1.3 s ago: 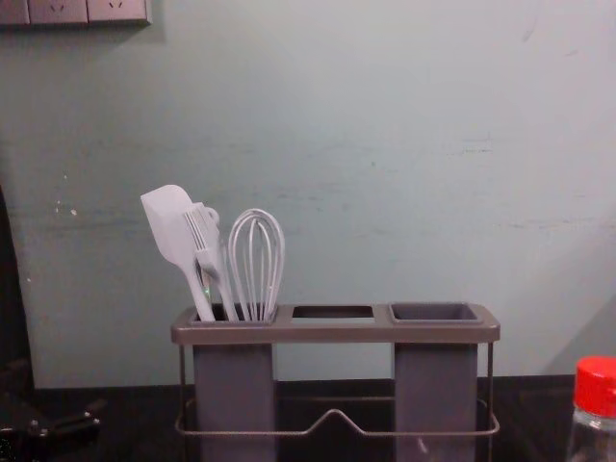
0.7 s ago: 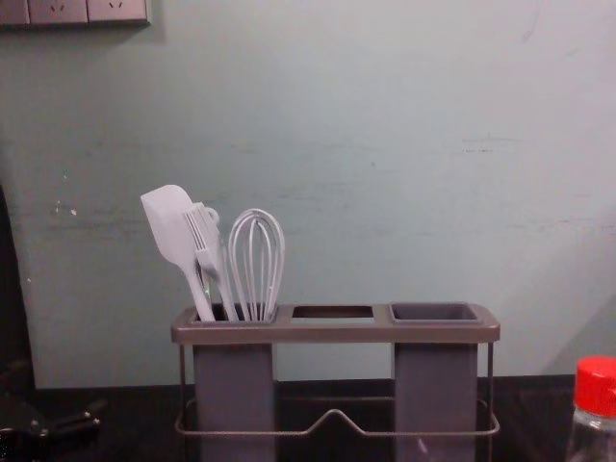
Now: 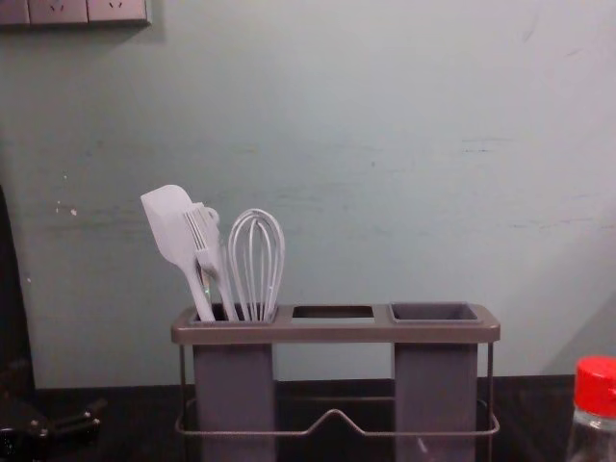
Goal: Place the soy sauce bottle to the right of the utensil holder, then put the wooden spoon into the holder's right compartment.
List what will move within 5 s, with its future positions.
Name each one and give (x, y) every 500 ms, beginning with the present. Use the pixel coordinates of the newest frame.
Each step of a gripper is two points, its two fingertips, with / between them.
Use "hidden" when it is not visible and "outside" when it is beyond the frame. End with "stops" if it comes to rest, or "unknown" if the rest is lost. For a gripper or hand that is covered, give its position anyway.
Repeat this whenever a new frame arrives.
soy sauce bottle with red cap: (596, 441) (596, 441) (596, 441) (596, 441) (596, 441) (596, 441) (596, 441) (596, 436) (602, 421) (601, 406) (579, 401)
robot's right gripper: (597, 412)/outside outside outside outside (613, 408)/outside (553, 411)/(608, 365) (551, 408)/(594, 373) (567, 392)/(589, 374) (585, 347)/(606, 330) (606, 311)/outside (579, 304)/(603, 294)

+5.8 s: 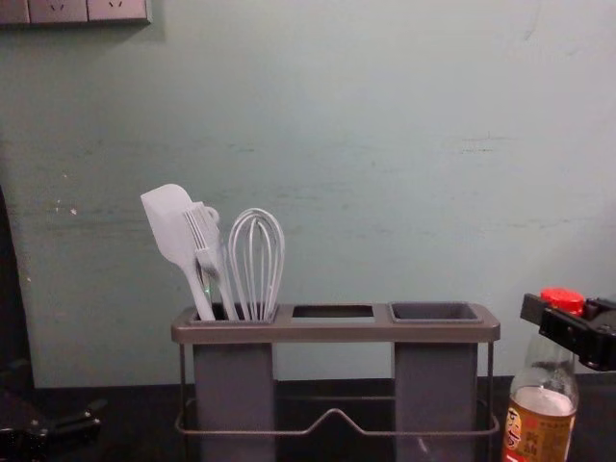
soy sauce bottle with red cap: (545, 393) (533, 395) (526, 397) stops
robot's right gripper: (529, 307)/(553, 302) (516, 309)/(547, 302) (536, 243)/(599, 229) (509, 242)/(575, 220) (430, 390)/(492, 340) outside/(469, 451) outside/(469, 449) outside outside outside outside

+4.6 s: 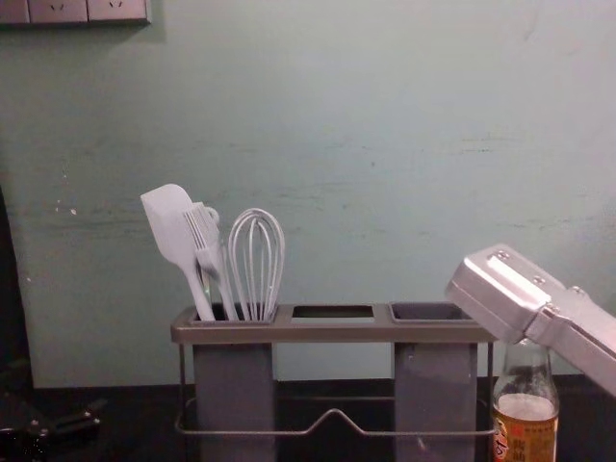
wooden spoon: hidden hidden hidden hidden hidden hidden hidden (544, 369) (547, 359) (537, 328) (482, 183)
robot's right gripper: outside outside outside outside outside outside (437, 458)/(487, 395) (448, 308)/(513, 253) (448, 313)/(512, 258) (447, 295)/(513, 243) (397, 96)/(466, 57)

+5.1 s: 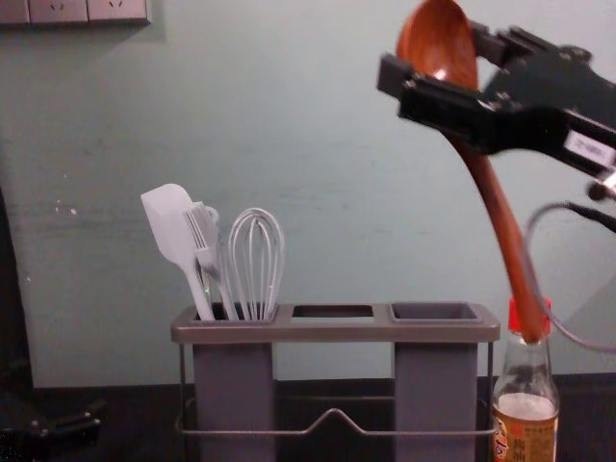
wooden spoon: (472, 154) (449, 149) (426, 143) (413, 176) (409, 217) (417, 265) (417, 292) (415, 314) (413, 331) stops
robot's right gripper: (387, 75)/(455, 38) (355, 20)/outside (363, 54)/(424, 36) (355, 100)/(413, 81) (349, 132)/(406, 111) (358, 188)/(415, 165) (366, 218)/(423, 194) (361, 207)/(429, 179) (372, 149)/(443, 122) (388, 115)/(466, 85) (426, 154)/(511, 107)

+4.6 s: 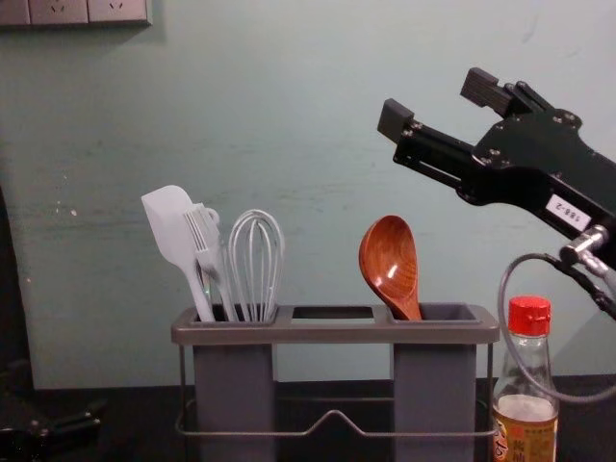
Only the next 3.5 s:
robot's right gripper: (386, 116)/(466, 83) (446, 157)/(532, 110) (571, 172)/outside outside outside (609, 367)/outside stops

